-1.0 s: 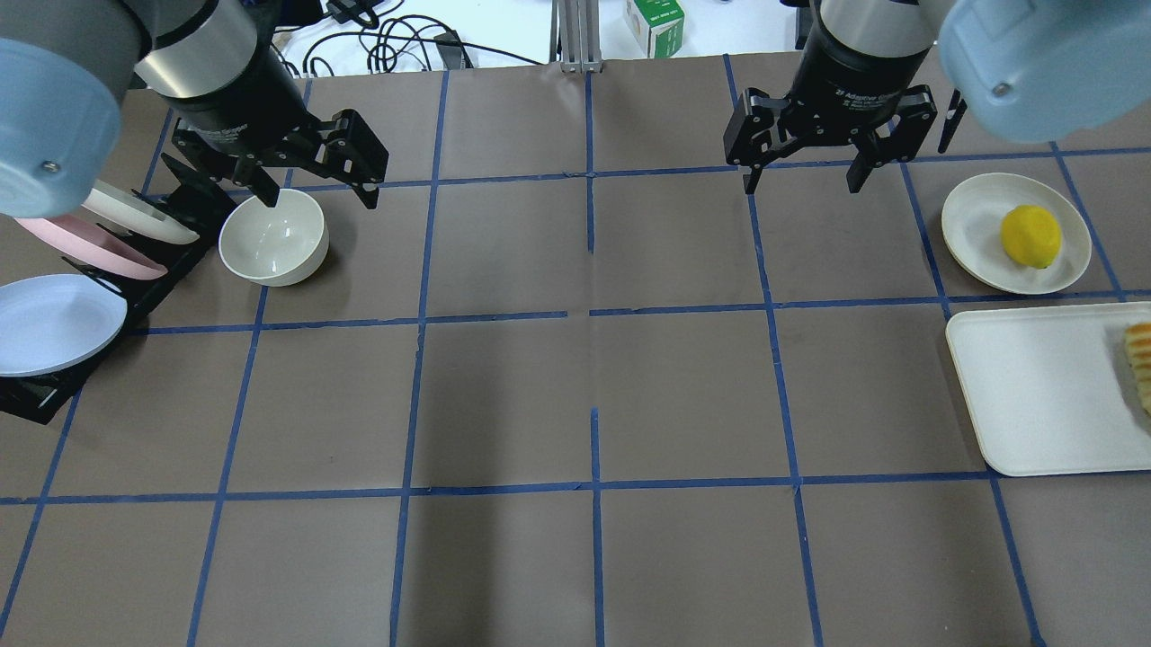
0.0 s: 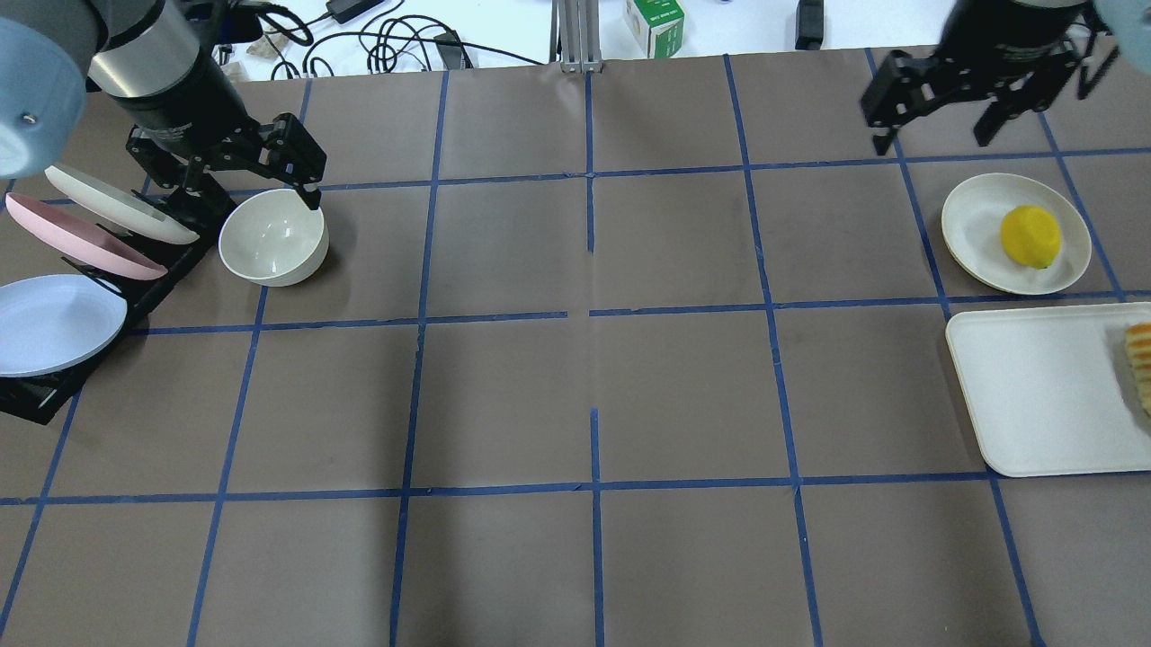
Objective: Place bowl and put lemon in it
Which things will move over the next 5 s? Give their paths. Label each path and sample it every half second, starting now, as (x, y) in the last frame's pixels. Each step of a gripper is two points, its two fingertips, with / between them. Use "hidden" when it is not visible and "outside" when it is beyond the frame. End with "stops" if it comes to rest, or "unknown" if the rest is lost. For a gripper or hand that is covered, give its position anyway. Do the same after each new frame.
white bowl: (273, 237) (273, 237) (273, 237) (273, 237) (273, 237) (277, 235) (292, 231) (403, 222) (512, 225) (582, 264) (597, 281)
yellow lemon: (1030, 235) (1030, 235) (1030, 235) (1032, 236) (1038, 237) (1047, 228) (1034, 189) (945, 183) (858, 181) (802, 179) (737, 182)
robot's left gripper: (233, 207)/(316, 204) (204, 205)/(271, 205) (198, 224)/(257, 225) (214, 243)/(270, 243) (223, 254)/(274, 253) (241, 251)/(259, 251) (253, 242)/(253, 242) (314, 223)/(314, 223) (485, 243)/(485, 243) (556, 285)/(556, 285) (545, 298)/(545, 298)
robot's right gripper: (878, 149)/(971, 142) (1051, 169)/(1128, 155) (1045, 217)/(1105, 200) (1010, 247)/(1063, 232) (1008, 248)/(1055, 235) (1020, 231)/(1056, 223) (999, 195)/(1042, 187) (921, 188)/(970, 184) (807, 189)/(860, 188) (755, 189)/(808, 189) (705, 179)/(755, 178)

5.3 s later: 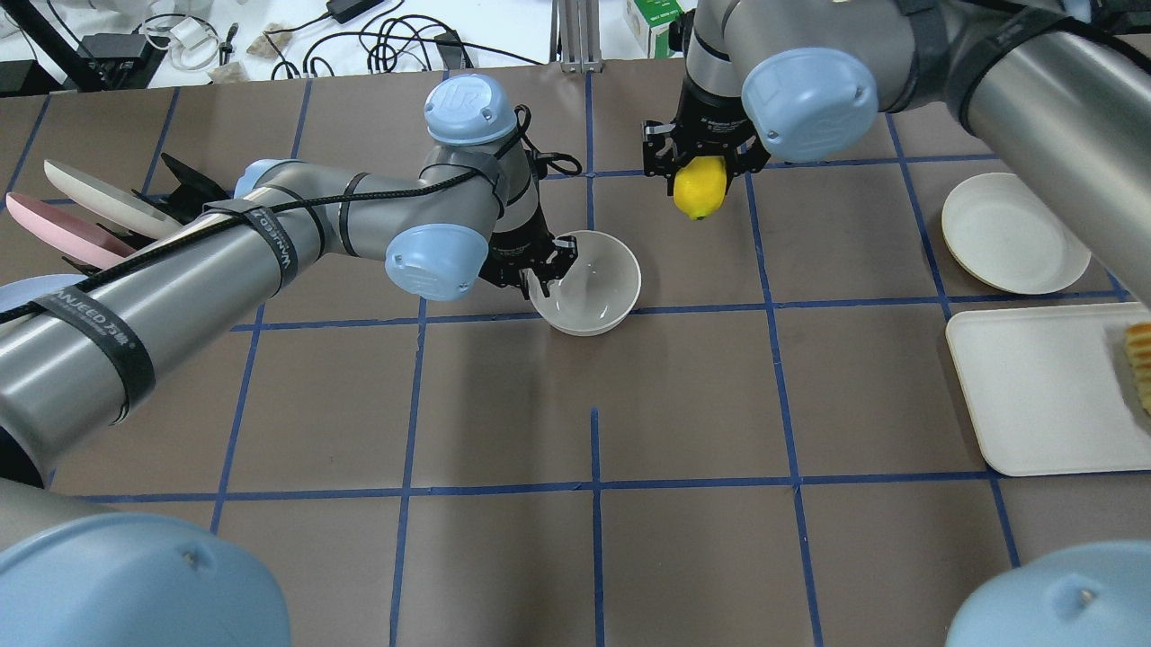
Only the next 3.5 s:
yellow lemon: (700, 185) (668, 205) (635, 232) (599, 265) (584, 286) stops
robot's left gripper: (535, 292)/(539, 292) (467, 261)/(529, 251) (350, 226)/(426, 219) (280, 215)/(367, 211) (261, 200)/(351, 196) (245, 200)/(339, 196) (234, 182)/(329, 178) (231, 180)/(327, 176)
robot's right gripper: (671, 192)/(719, 191) (637, 213)/(682, 213) (601, 241)/(645, 239) (568, 277)/(610, 274) (566, 289)/(606, 285) (555, 269)/(620, 264) (602, 218)/(681, 216) (709, 195)/(803, 199)

